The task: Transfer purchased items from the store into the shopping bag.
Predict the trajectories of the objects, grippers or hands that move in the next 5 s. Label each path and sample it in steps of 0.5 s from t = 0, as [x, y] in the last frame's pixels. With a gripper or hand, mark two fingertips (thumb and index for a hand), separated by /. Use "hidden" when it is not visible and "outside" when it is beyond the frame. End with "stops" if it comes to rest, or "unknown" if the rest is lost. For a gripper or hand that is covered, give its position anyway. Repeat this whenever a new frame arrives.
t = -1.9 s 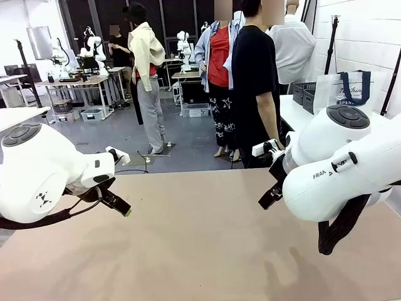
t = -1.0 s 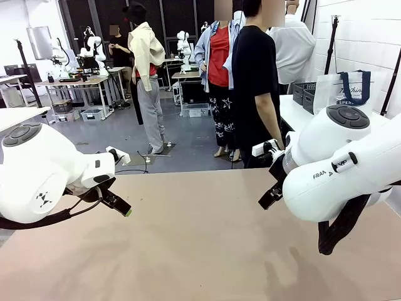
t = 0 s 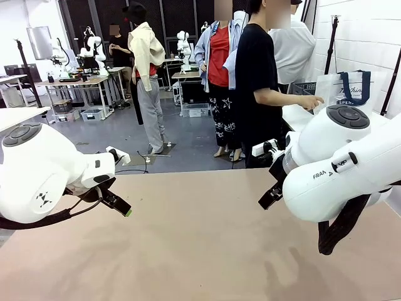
translucent white tote bag with navy handles: [348, 97] [347, 97] [327, 90] [305, 83] [273, 98] [240, 124] [209, 163] [199, 184] [198, 190] [196, 196] [196, 196]
hand on the left: [318, 102]/[324, 101] [315, 98]/[320, 100] [295, 91]/[297, 94] [273, 85]/[273, 90] [240, 96]/[241, 102] [214, 108]/[215, 115] [204, 120]/[201, 127] [190, 139]/[187, 146] [189, 129]/[186, 137] [186, 128]/[180, 137] [183, 98]/[181, 108]
hand on the right: outside [292, 105]/[288, 108] [318, 92]/[318, 96] [342, 80]/[347, 80] [308, 96]/[313, 99] [272, 124]/[270, 138] [243, 134]/[238, 160] [216, 133]/[207, 131] [202, 134]/[195, 130] [201, 134]/[195, 135] [216, 113]/[224, 114]
robot's left gripper: [128, 214]/[109, 202] [128, 214]/[109, 202] [128, 214]/[109, 202] [128, 214]/[109, 202] [128, 214]/[109, 202] [129, 201]/[109, 188] [120, 181]/[101, 163] [118, 182]/[99, 160] [117, 180]/[98, 158] [118, 184]/[100, 163] [120, 180]/[106, 164]
robot's right gripper: [283, 192]/[262, 207] [283, 192]/[262, 207] [283, 192]/[262, 207] [283, 192]/[262, 207] [283, 192]/[262, 207] [272, 192]/[251, 208] [270, 171]/[247, 186] [278, 152]/[254, 163] [275, 153]/[251, 165] [275, 152]/[252, 164] [276, 147]/[255, 158]

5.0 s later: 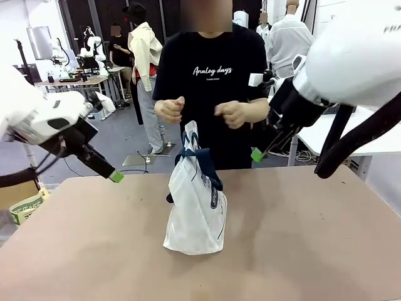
hand on the left: [183, 98]/[181, 108] [204, 140]/[202, 147] [192, 147]/[189, 154] [187, 149]/[184, 157] [199, 159]/[196, 166] [221, 176]/[216, 182] [259, 161]/[255, 166] [272, 153]/[269, 158] [279, 155]/[274, 160] [283, 155]/[278, 161] [298, 114]/[299, 126]
hand on the right: [216, 113]/[224, 114] [269, 140]/[276, 148] [266, 154]/[271, 161] [261, 157]/[266, 163] [253, 141]/[258, 149] [245, 119]/[249, 128] [285, 101]/[284, 109] [310, 90]/[306, 103] [313, 93]/[309, 107] [313, 93]/[311, 106] [308, 87]/[309, 97]
robot's left gripper: [120, 180]/[106, 164] [115, 161]/[102, 148] [117, 159]/[103, 146] [139, 141]/[121, 136] [160, 130]/[138, 131] [168, 132]/[145, 134] [182, 136]/[157, 142] [182, 142]/[157, 148] [186, 150]/[161, 156] [186, 151]/[161, 157] [181, 153]/[155, 159]
robot's right gripper: [276, 147]/[255, 158] [281, 128]/[263, 135] [281, 126]/[263, 134] [252, 123]/[228, 123] [235, 115]/[208, 112] [230, 123]/[202, 118] [219, 132]/[190, 124] [218, 140]/[190, 131] [218, 145]/[190, 136] [219, 149]/[191, 140] [224, 153]/[196, 146]

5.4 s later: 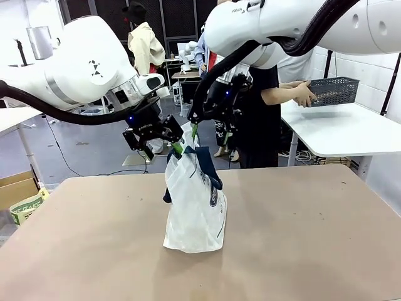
translucent white tote bag with navy handles: [195, 194] [195, 195] [195, 196] [195, 195] [194, 194] [193, 192] [193, 189] [195, 186] [199, 184] stops
dark gray plastic basket: [330, 92] [321, 92] [320, 98] [321, 108] [317, 120] [310, 133] [313, 157] [319, 179] [325, 198] stops
brown spiral notebook: [326, 95] [319, 97] [318, 103] [318, 114] [314, 127] [307, 139] [308, 162] [313, 183] [318, 201] stops
hand on the left: [310, 82]/[316, 99] [300, 88]/[309, 100] [294, 92]/[303, 105] [286, 96]/[294, 113] [277, 102]/[281, 121] [270, 109]/[271, 129] [272, 126]/[270, 146] [276, 144]/[272, 165] [279, 162]/[275, 183] [293, 177]/[288, 194] [307, 193]/[301, 204]
hand on the right: [303, 82]/[307, 90] [293, 84]/[299, 91] [290, 87]/[294, 95] [288, 92]/[290, 100] [284, 98]/[285, 107] [280, 106]/[286, 117] [285, 122]/[293, 135] [289, 137]/[298, 151] [291, 151]/[301, 164] [302, 140]/[306, 153] [313, 129]/[311, 143]
robot's left gripper: [180, 153]/[154, 158] [181, 149]/[154, 155] [181, 150]/[155, 155] [182, 153]/[156, 157] [182, 153]/[166, 155] [176, 155]/[173, 156] [160, 157]/[160, 157] [142, 159]/[141, 159] [133, 163]/[133, 163] [136, 164]/[136, 164] [137, 164]/[137, 164]
robot's right gripper: [221, 143]/[193, 136] [216, 142]/[188, 136] [214, 149]/[187, 143] [216, 150]/[188, 145] [211, 152]/[195, 149] [204, 150]/[202, 150] [224, 148]/[224, 148] [248, 146]/[247, 146] [257, 146]/[256, 146] [262, 149]/[262, 149] [261, 148]/[260, 148]

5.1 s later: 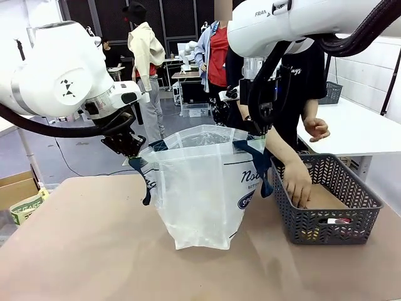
brown spiral notebook: [320, 201] [330, 165] [341, 129] [350, 113] [353, 109] [354, 112] [354, 113] [345, 113] [324, 107] [265, 113] [210, 102]
black stapler-like tool: hidden hidden [298, 206] [299, 207] [312, 206] [327, 202] [333, 196] [322, 169] [297, 112] [229, 87] [167, 77]
hand on the left: [310, 196]/[303, 206] [322, 154]/[322, 154] [335, 113]/[340, 102] [315, 172]/[312, 177] [310, 189]/[301, 206] [324, 184]/[313, 207] [332, 180]/[327, 206] [317, 158]/[320, 180] [295, 112]/[295, 127] [224, 87]/[225, 99] [162, 78]/[162, 87]
hand on the right: [315, 127]/[311, 140] [322, 122]/[323, 133] [330, 116]/[335, 125] [348, 108]/[351, 112] [355, 107]/[357, 108] [354, 109]/[357, 110] [353, 110]/[356, 111] [345, 109]/[350, 113] [326, 103]/[337, 115] [274, 108]/[273, 118] [229, 99]/[229, 111]

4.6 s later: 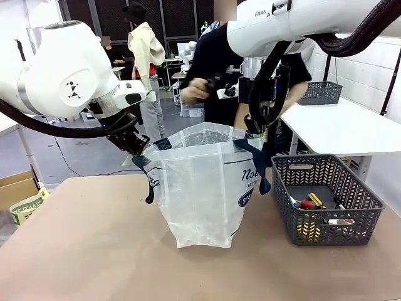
brown spiral notebook: [252, 115] [200, 98] [179, 93] [190, 135] [199, 204] stops
black stapler-like tool: [213, 83] [155, 75] [152, 74] [157, 75] [161, 67] [180, 65] [194, 136] [213, 207] stops
hand on the left: [207, 83]/[209, 95] [150, 77]/[150, 85] [145, 74]/[146, 83] [151, 74]/[152, 82] [153, 66]/[155, 76] [172, 62]/[176, 73] [192, 111]/[191, 123] [197, 124]/[195, 134] [252, 117]/[254, 128] [300, 183]/[299, 195] [311, 196]/[308, 209]
hand on the right: [262, 109]/[258, 119] [221, 97]/[222, 108] [202, 85]/[202, 93] [206, 114]/[217, 132] [197, 111]/[198, 126] [220, 121]/[224, 128] [237, 127]/[243, 133] [249, 129]/[254, 135] [303, 155]/[313, 159] [321, 195]/[333, 207] [328, 206]/[337, 220]

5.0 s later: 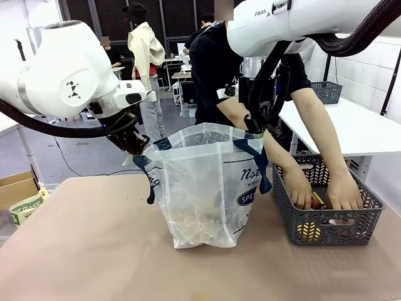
red-handled screwdriver: [312, 204] [314, 197] [310, 177] [258, 146] [205, 115] [165, 90] [175, 90] [191, 123] [199, 204] [200, 209] [200, 209]
yellow utility knife: [311, 215] [312, 204] [310, 186] [258, 153] [207, 121] [166, 95] [172, 95] [188, 127] [208, 209] [214, 213] [214, 213]
white and red packaged item: [341, 223] [339, 221] [333, 208] [284, 172] [234, 137] [195, 121] [198, 182] [199, 216] stops
hand on the left: [311, 196]/[308, 209] [308, 193]/[304, 203] [305, 172]/[301, 185] [257, 144]/[258, 154] [210, 115]/[215, 123] [173, 92]/[181, 99] [181, 92]/[183, 107] [191, 105]/[189, 120] [209, 130]/[206, 143] [264, 129]/[264, 139] [312, 185]/[311, 194]
hand on the right: [328, 206]/[337, 220] [328, 209]/[335, 221] [329, 201]/[336, 214] [282, 167]/[287, 180] [234, 134]/[238, 147] [196, 109]/[199, 123] [195, 124]/[199, 138] [206, 110]/[207, 121] [255, 129]/[261, 136] [309, 178]/[326, 184] [320, 198]/[339, 206]

